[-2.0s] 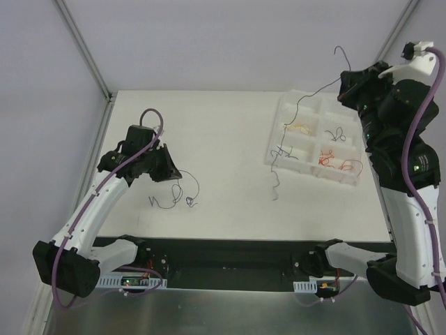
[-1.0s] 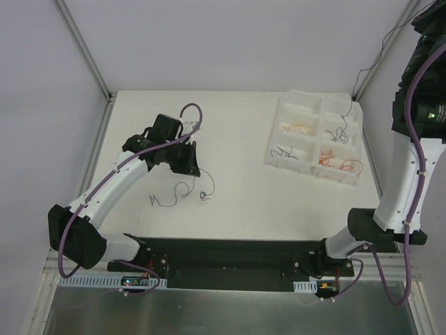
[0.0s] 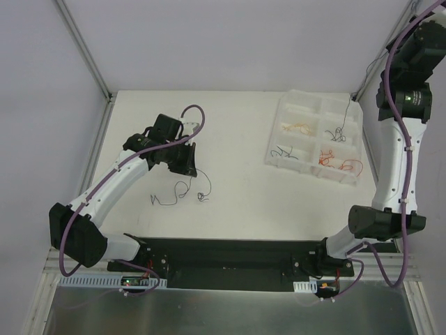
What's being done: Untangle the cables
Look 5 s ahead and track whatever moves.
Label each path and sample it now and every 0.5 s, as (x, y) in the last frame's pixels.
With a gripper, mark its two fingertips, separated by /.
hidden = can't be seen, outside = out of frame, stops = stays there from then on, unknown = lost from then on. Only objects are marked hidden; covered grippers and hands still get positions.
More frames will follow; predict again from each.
thin dark cable: (355, 94) (341, 111) (335, 125) (334, 128) (324, 130) (325, 131) (325, 132) (325, 132) (325, 132) (328, 129) (341, 123)
robot's right gripper: (415, 28)/(415, 28) (382, 89)/(382, 89) (386, 124)/(386, 124) (374, 122)/(374, 122) (346, 137)/(346, 137) (340, 125)/(357, 133) (309, 117)/(320, 125) (308, 119)/(316, 124) (308, 120)/(312, 122) (311, 115)/(311, 115) (340, 89)/(340, 89)

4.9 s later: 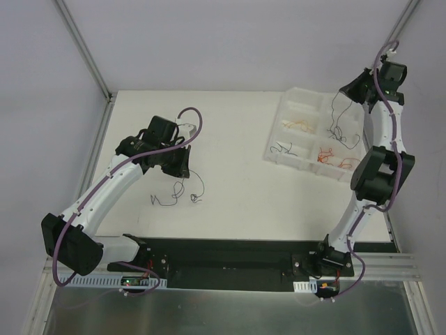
thin dark cable: (342, 124) (337, 116) (332, 131) (336, 134) stops
thin dark cable: (181, 192) (181, 192) (181, 192) (181, 192) (182, 192) (187, 191) (199, 188) (211, 182) stops
robot's left gripper: (189, 175)/(190, 175) (189, 175)/(189, 176) (188, 176)/(189, 176) (188, 176)/(189, 176) (189, 176)/(189, 176) (193, 170)/(194, 170) (204, 167)/(204, 166) (213, 154)/(213, 153) (216, 150)/(216, 150) (214, 150)/(215, 149) (213, 153)/(213, 152)
robot's right gripper: (340, 90)/(340, 90) (335, 82)/(335, 82) (330, 113)/(330, 113) (341, 131)/(341, 131) (336, 126)/(339, 131) (330, 129)/(345, 141) (235, 188)/(246, 185) (227, 187)/(233, 181) (228, 188)/(231, 183) (224, 188)/(226, 183) (220, 187)/(221, 182)

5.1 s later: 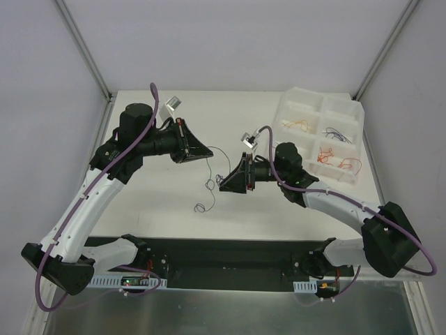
thin dark cable: (213, 181) (212, 180) (204, 175) (199, 172) (202, 172) (221, 174) (225, 194) (219, 198) stops
robot's left gripper: (213, 153)/(213, 152) (212, 151)/(213, 151) (196, 145)/(197, 144) (183, 142)/(184, 142) (164, 148)/(165, 148) (195, 141)/(196, 141) (200, 177)/(201, 177) (201, 186)/(203, 185) (189, 188)/(205, 182) (176, 192)/(194, 186) (175, 194)/(193, 188)
robot's right gripper: (219, 188)/(220, 184) (218, 186)/(218, 186) (231, 187)/(231, 187) (247, 185)/(247, 185) (290, 175)/(290, 175) (296, 180)/(296, 180) (278, 189)/(278, 189) (246, 183)/(246, 183) (233, 187)/(242, 185) (225, 193)/(240, 183) (214, 200)/(230, 184)

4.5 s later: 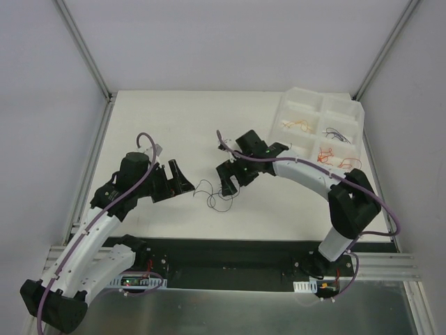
thin dark cable: (217, 195) (219, 195) (220, 194) (224, 194) (276, 143) (328, 115) (361, 91) (369, 81) (374, 79) (383, 72) (377, 84)
robot's left gripper: (176, 193)/(194, 187) (175, 194)/(193, 188) (175, 193)/(194, 187) (176, 193)/(195, 186) (185, 175)/(204, 168) (199, 149)/(217, 147) (191, 135)/(211, 139) (181, 131)/(201, 131) (181, 135)/(201, 135) stops
robot's right gripper: (224, 194)/(238, 183) (215, 199)/(231, 183) (213, 191)/(225, 180) (220, 185)/(220, 185) (289, 126)/(289, 126) (368, 84)/(368, 84) (409, 39)/(409, 39) outside (428, 24)/(428, 24) (414, 38)/(414, 38) (405, 45)/(405, 45)

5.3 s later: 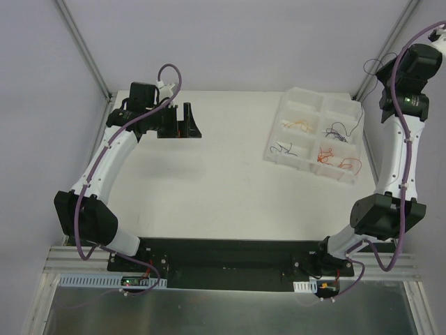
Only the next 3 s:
thin dark cable: (361, 100) (348, 116) (338, 127) (338, 131) (338, 135) stops
robot's left gripper: (182, 135)/(201, 135) (182, 135)/(201, 135) (182, 135)/(201, 135) (180, 136)/(200, 136) (180, 140)/(200, 142) (186, 157)/(205, 158) (192, 178)/(206, 176)
robot's right gripper: (389, 65)/(389, 65) (360, 107)/(360, 107) (343, 127)/(343, 127) (341, 135)/(341, 135) (338, 135)/(346, 141) (327, 127)/(343, 134) (284, 178)/(305, 181)

